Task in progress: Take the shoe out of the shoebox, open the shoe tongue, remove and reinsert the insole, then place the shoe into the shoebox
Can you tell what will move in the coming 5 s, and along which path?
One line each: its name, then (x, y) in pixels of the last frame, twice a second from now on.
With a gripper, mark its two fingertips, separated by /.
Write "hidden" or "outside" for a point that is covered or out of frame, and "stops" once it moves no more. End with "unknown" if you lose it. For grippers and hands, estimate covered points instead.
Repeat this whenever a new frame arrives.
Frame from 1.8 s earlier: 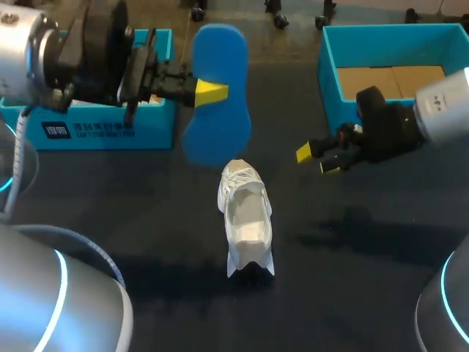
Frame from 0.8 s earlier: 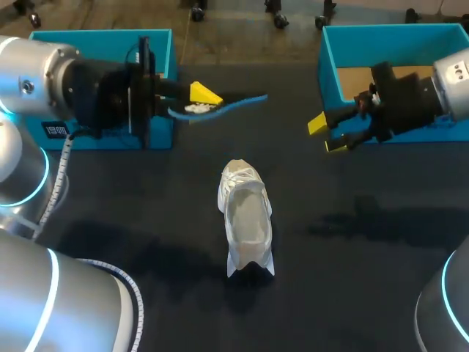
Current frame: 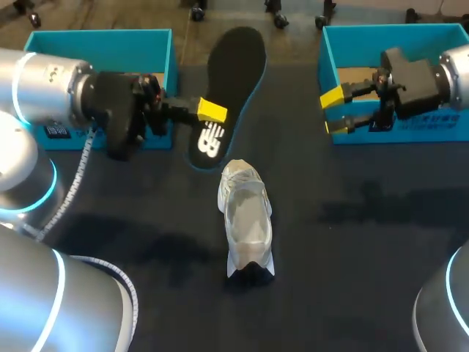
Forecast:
black and blue insole: (228, 98) (241, 108) (243, 113) (250, 116) (259, 116) (262, 117) (262, 117) (262, 117) (262, 116) (263, 113) (264, 121)
robot's left gripper: (226, 118)/(226, 119) (247, 123)/(247, 124) (247, 133)/(247, 134) (255, 130)/(254, 131) (269, 129)/(268, 130) (271, 130)/(271, 131) (271, 130)/(271, 131) (271, 130)/(271, 131) (271, 130)/(271, 131) (264, 124)/(260, 137) (234, 109)/(218, 132)
robot's right gripper: (322, 104)/(326, 126) (318, 100)/(320, 124) (310, 97)/(313, 123) (281, 93)/(287, 121) (271, 97)/(277, 125) (272, 98)/(277, 121) (266, 100)/(270, 117) (264, 102)/(267, 113) (266, 107)/(266, 109) (266, 109)/(266, 110) (268, 122)/(268, 123)

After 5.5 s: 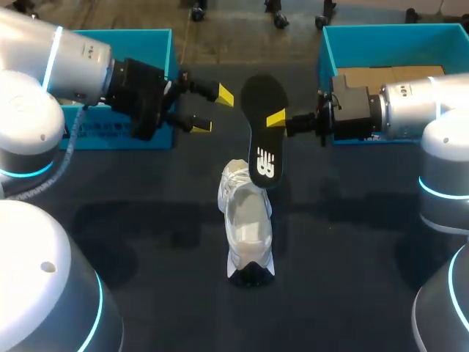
black and blue insole: (265, 129) (264, 139) stops
robot's left gripper: (232, 102)/(211, 126) (242, 90)/(210, 108) (260, 80)/(221, 97) (275, 78)/(231, 88) (278, 68)/(233, 74) (252, 67)/(211, 81) (229, 81)/(196, 103) (212, 85)/(194, 118) (212, 96)/(208, 133) (228, 104)/(230, 141) (242, 110)/(248, 139)
robot's right gripper: (267, 126)/(267, 127) (266, 135)/(266, 137) stops

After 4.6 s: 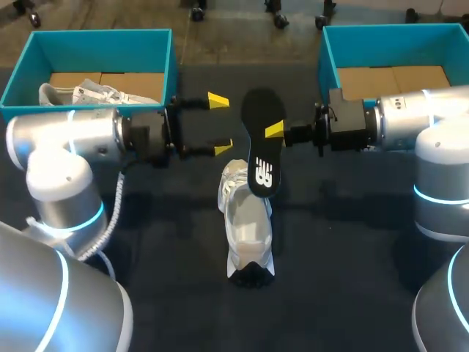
black and blue insole: (264, 140) (264, 141) (262, 144) (261, 146) (261, 146) (261, 145) (252, 150) (239, 156) (222, 163) (215, 169) (215, 174)
robot's left gripper: (229, 106)/(233, 142) (245, 110)/(250, 137) (256, 115)/(258, 131) (257, 119)/(258, 132) (261, 123)/(261, 130) (263, 126)/(263, 129) (257, 127)/(257, 129) (238, 136)/(238, 138) (219, 138)/(219, 140) (223, 153)/(222, 156) (219, 153)/(219, 156)
robot's right gripper: (266, 136)/(266, 137) (266, 136)/(266, 137) (263, 138)/(263, 139) (263, 140)/(263, 141) (263, 140)/(263, 141) (263, 139)/(263, 141) (267, 139)/(271, 150) (285, 136)/(292, 152) (293, 142)/(303, 141) (296, 164)/(300, 145) (300, 171)/(293, 141)

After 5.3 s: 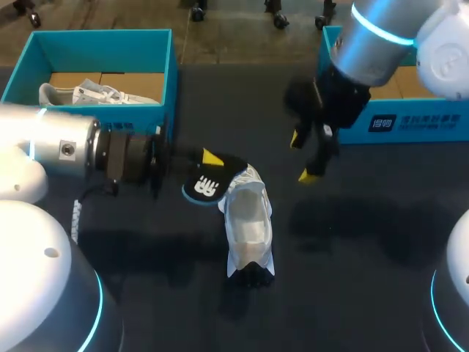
black and blue insole: (215, 177) (207, 182) (221, 197) (228, 206) (234, 215) (239, 221) (246, 220) (254, 222) stops
robot's left gripper: (222, 169)/(221, 172) (214, 184)/(213, 187) (231, 203)/(231, 206) (240, 211)/(240, 214) (246, 223)/(245, 226) (247, 222)/(246, 225) (253, 222)/(252, 225) (259, 223)/(259, 226) (265, 229)/(264, 232) (261, 228)/(261, 231) (256, 229)/(256, 231)
robot's right gripper: (304, 185)/(296, 153) (311, 216)/(301, 182) (311, 229)/(301, 195) (304, 242)/(296, 208) (291, 249)/(285, 215) (288, 253)/(284, 219) stops

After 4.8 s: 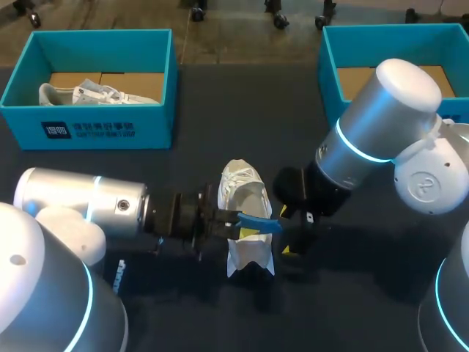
black and blue insole: (259, 224) (255, 223) (253, 224) (253, 221) (252, 224) (253, 228) (253, 230) (252, 225) (251, 219) stops
robot's left gripper: (258, 228)/(258, 231) (255, 227)/(255, 230) (254, 228)/(254, 230) (254, 227)/(254, 229) (252, 226)/(251, 228) (251, 223)/(251, 230) (256, 225)/(256, 234) (256, 232)/(256, 235) (255, 224)/(255, 227) (256, 218)/(255, 228) (254, 229)/(254, 231)

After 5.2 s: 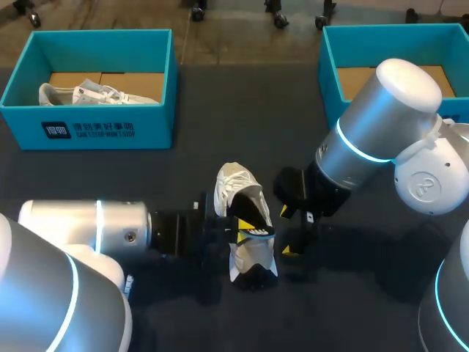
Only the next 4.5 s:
robot's left gripper: (253, 229)/(252, 231) (251, 222)/(251, 224) (253, 216)/(252, 224) (255, 228)/(255, 231) (252, 223)/(252, 225) (253, 217)/(252, 227) (253, 230)/(253, 233) (249, 229)/(249, 230) (250, 222)/(249, 231) (246, 235)/(246, 236)

